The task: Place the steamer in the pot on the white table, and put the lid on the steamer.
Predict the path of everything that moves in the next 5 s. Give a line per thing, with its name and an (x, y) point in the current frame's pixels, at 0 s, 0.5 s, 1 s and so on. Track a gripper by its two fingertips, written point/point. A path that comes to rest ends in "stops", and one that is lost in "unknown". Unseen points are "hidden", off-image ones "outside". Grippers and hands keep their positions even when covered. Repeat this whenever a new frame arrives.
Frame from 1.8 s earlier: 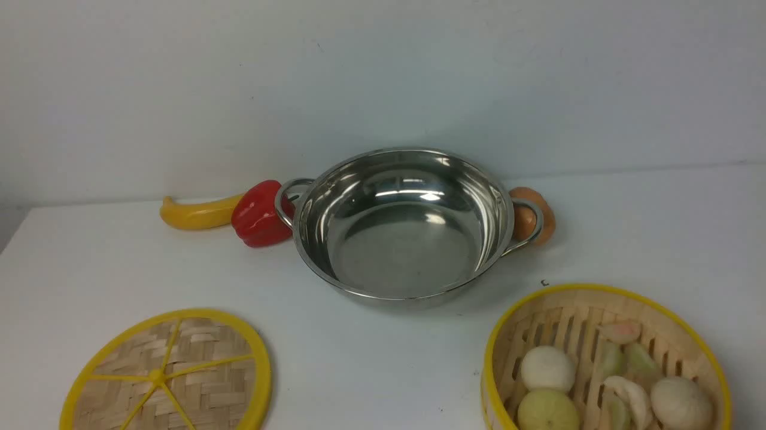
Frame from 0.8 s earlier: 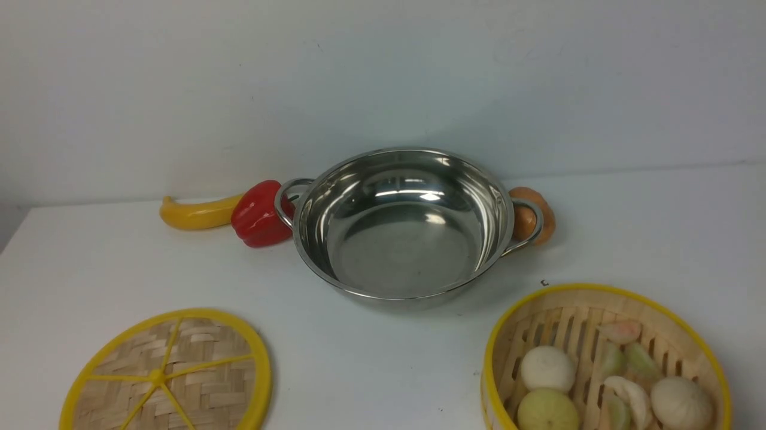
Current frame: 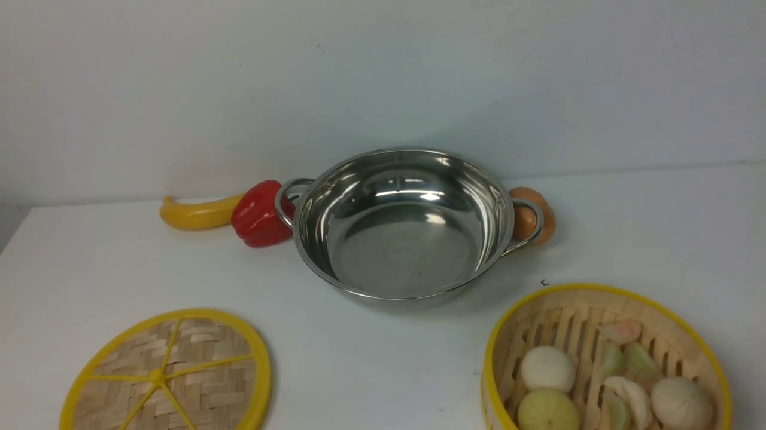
bamboo steamer with dumplings: (607, 392) (607, 392) (607, 392) (611, 392) (625, 392) (639, 393) (608, 297) (501, 193) (425, 182) (418, 203) (409, 213)
robot's right gripper: outside outside outside (702, 320)/(727, 312) (697, 369)/(723, 361) (707, 371)/(712, 370) (712, 260)/(717, 259) (540, 128)/(544, 126) (484, 147)/(487, 145) (474, 166)/(477, 164) (458, 173)/(463, 170)

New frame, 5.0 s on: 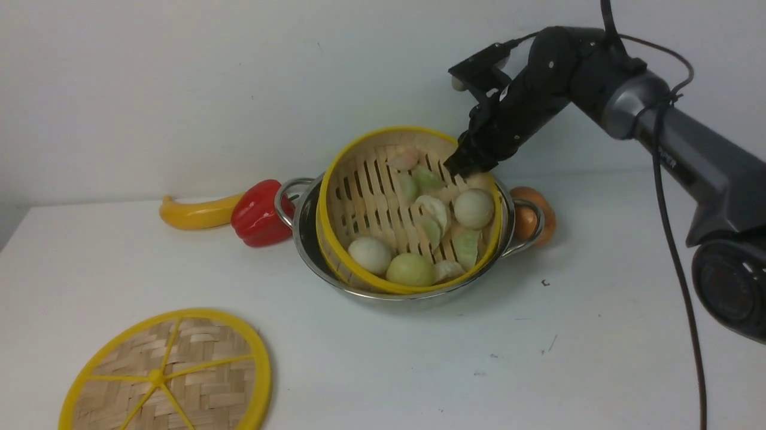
robot's right gripper: (459, 173)/(463, 170) (438, 158)/(461, 144) outside outside outside (591, 133)/(607, 128) outside outside outside stops

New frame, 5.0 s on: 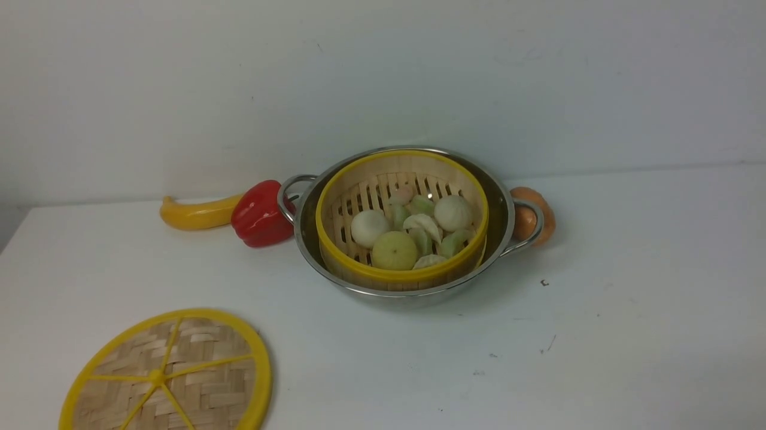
yellow-rimmed woven lid: (165, 386) (165, 386) (165, 386) (165, 386) (165, 386) (163, 387) (194, 346) (247, 277) (301, 208) (337, 184) (362, 191)
robot's left gripper: outside outside/(5, 385) (69, 394)/(101, 394) (117, 341)/(141, 344) (155, 358)/(177, 360) (159, 360)/(179, 363) (154, 365)/(164, 365) (175, 265)/(185, 265) (263, 125)/(272, 128) (367, 160)/(375, 165) (396, 148)/(404, 153)

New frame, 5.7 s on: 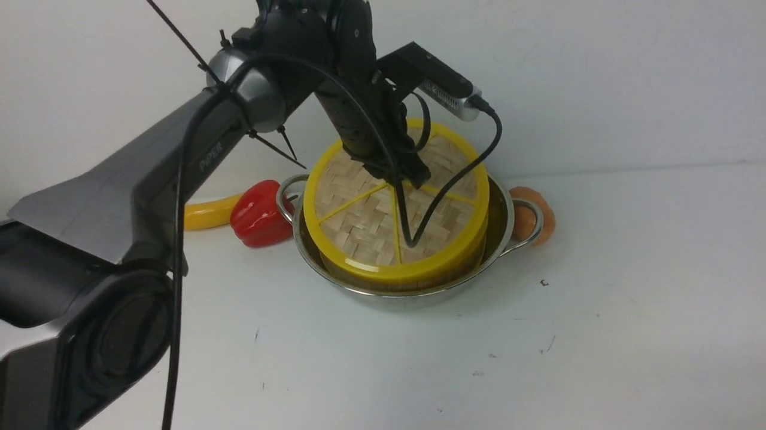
robot's left gripper: (401, 162)/(408, 167) (407, 167)/(413, 172) (413, 159)/(419, 165) (413, 170)/(420, 175) (395, 144)/(427, 170) outside/(410, 6) outside (21, 106)/(41, 107) outside outside outside

